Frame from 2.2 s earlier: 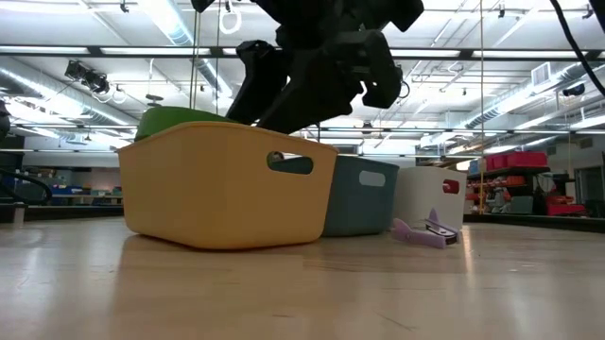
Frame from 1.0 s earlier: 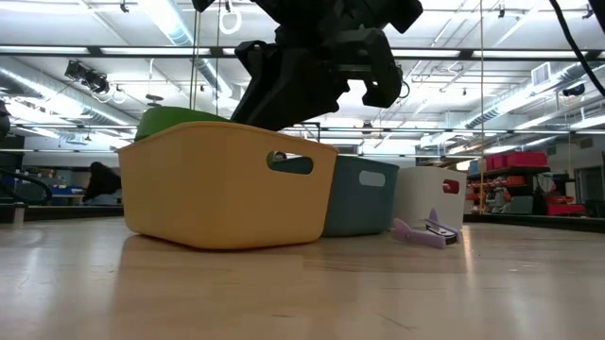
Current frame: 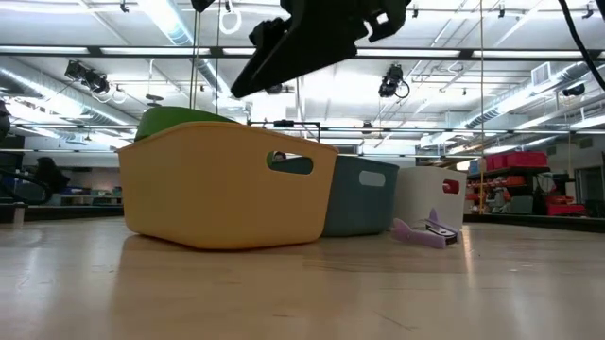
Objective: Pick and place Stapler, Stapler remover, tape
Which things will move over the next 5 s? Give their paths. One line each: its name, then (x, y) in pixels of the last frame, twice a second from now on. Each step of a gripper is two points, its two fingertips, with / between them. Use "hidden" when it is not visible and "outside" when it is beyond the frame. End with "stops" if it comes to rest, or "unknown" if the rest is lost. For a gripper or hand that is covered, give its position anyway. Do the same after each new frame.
green tape roll: (194, 134) (194, 134) (200, 134) (208, 133) (230, 42) (293, 2) hidden hidden hidden hidden hidden
robot's right gripper: (256, 87)/(236, 94) (236, 135)/(219, 136) (226, 145)/(213, 146) (224, 144)/(218, 144) (234, 32)/(230, 38) outside outside outside outside outside outside

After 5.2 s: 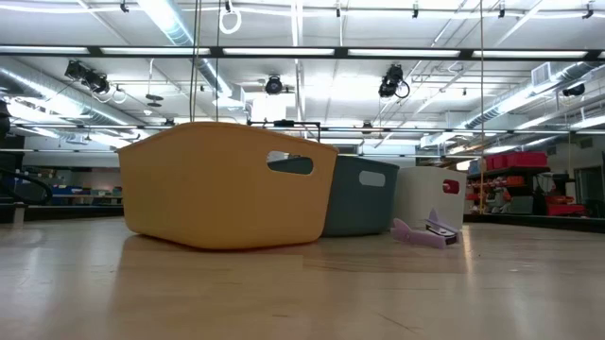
green tape roll: hidden hidden hidden hidden hidden hidden hidden hidden hidden (240, 5) (229, 30)
robot's left gripper: outside outside outside outside outside outside outside outside outside (264, 1)/outside (257, 66)/(251, 58)

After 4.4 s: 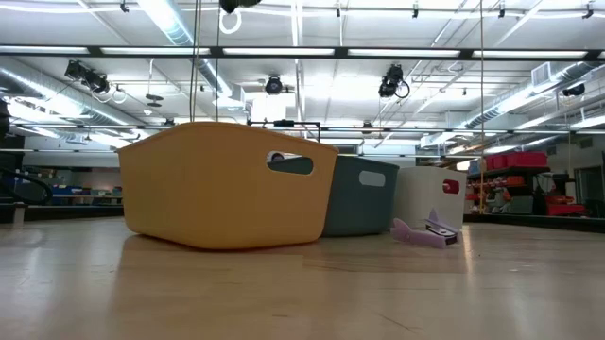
green tape roll: (242, 1) (230, 19) (225, 71) (208, 107) (233, 129) (251, 157) (257, 170) stops
robot's left gripper: outside (258, 52)/(253, 43) (253, 111)/(247, 105) (242, 141)/(233, 137) (242, 141)/(232, 137) (248, 142)/(228, 135) (243, 142)/(222, 134) (270, 67)/(260, 53) (270, 15)/(263, 0) (270, 11)/outside outside
robot's right gripper: outside outside outside outside outside outside outside outside outside (412, 18)/(403, 44) (450, 88)/(446, 115)

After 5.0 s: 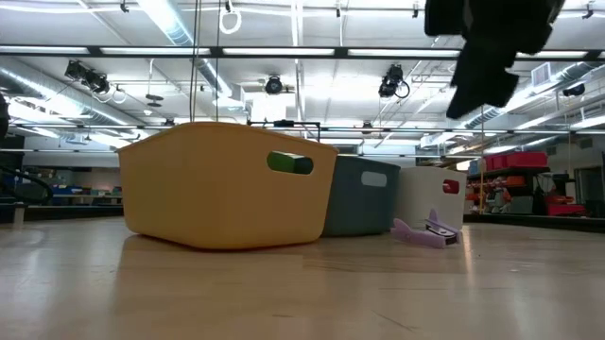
purple staple remover: (426, 231) (426, 231) (426, 231) (432, 232) (438, 232) (437, 221) (404, 163) (373, 118) (351, 126) (337, 131) hidden
robot's right gripper: (450, 88)/(446, 115) (443, 143)/(445, 165) (426, 197)/(438, 211) (421, 219)/(433, 228) (426, 223)/(430, 226) (429, 223)/(429, 224) (411, 181)/(411, 181) (361, 117)/(361, 117) (333, 106)/(333, 106) (335, 135)/(335, 135) (324, 155)/(324, 155)

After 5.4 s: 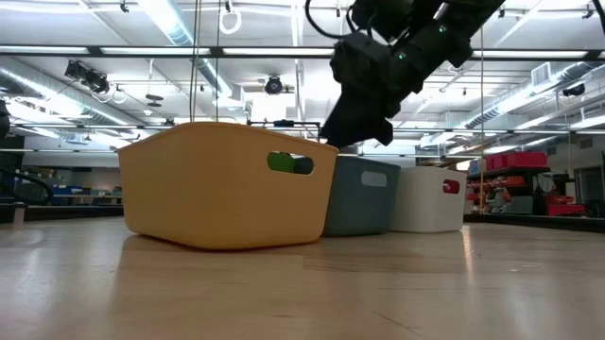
robot's right gripper: (320, 140)/(324, 150) (302, 102)/(303, 106) (296, 92)/(296, 92) (291, 82)/(292, 82) (285, 60)/(285, 60) (348, 64)/(348, 64) (438, 105)/(438, 106) (459, 111)/(459, 111) (472, 113)/(472, 113) (480, 107)/(479, 107) (479, 87)/(479, 87)

